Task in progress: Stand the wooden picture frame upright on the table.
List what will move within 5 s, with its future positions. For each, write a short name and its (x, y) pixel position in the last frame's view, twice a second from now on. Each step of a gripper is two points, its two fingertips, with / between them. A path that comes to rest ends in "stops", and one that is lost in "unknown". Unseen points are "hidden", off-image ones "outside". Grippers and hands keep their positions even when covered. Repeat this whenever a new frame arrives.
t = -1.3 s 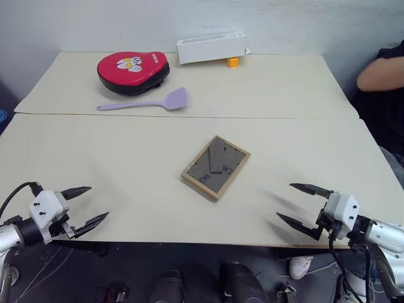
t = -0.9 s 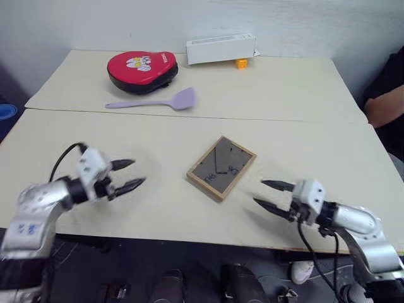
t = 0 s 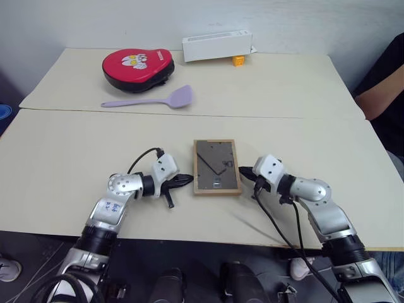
wooden picture frame: (217, 167) (213, 169) (213, 168) (211, 166) (200, 158) (203, 158) (202, 164) (201, 175) (206, 174) (206, 166) (214, 157)
left gripper: (193, 177)/(193, 179) (185, 179)/(186, 179) (188, 180)/(192, 177) (206, 180)/(209, 176) (191, 180)/(193, 179) (192, 181)/(194, 181) (188, 187)/(191, 187) (186, 195)/(188, 192) (189, 189)/(192, 184) (178, 171)/(182, 161) (167, 166)/(174, 166)
right gripper: (239, 168)/(239, 170) (237, 174)/(237, 176) (237, 179)/(237, 181) (235, 181)/(235, 182) (245, 156)/(240, 170) (220, 156)/(214, 180) (221, 149)/(215, 182) (235, 143)/(231, 176) (220, 148)/(217, 173) (219, 151)/(218, 165) (223, 154)/(221, 166)

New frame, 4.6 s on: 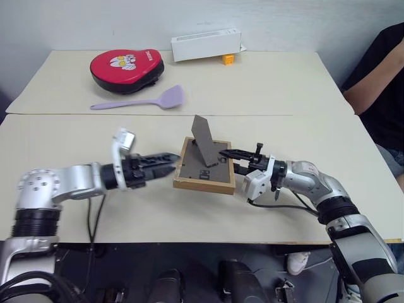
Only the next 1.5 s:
wooden picture frame: (206, 165) (216, 155) (226, 145) (234, 137)
left gripper: (176, 168)/(181, 157) (165, 166)/(172, 169) (154, 164)/(163, 181) (143, 165)/(153, 194)
right gripper: (218, 152)/(218, 163) (224, 154)/(222, 166) (230, 156)/(225, 169) (243, 159)/(234, 177)

